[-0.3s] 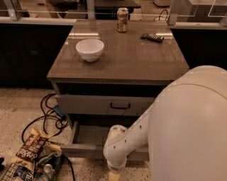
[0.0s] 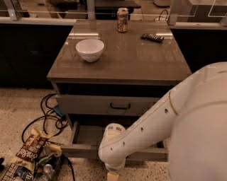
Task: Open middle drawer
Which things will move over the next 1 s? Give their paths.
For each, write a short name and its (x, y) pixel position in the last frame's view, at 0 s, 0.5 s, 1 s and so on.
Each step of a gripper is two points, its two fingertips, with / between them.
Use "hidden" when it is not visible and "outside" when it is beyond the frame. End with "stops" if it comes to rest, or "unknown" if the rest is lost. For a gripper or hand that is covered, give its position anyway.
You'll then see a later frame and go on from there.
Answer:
robot gripper: (112, 180)/(115, 173) (119, 174)/(122, 166) (132, 156)/(136, 150)

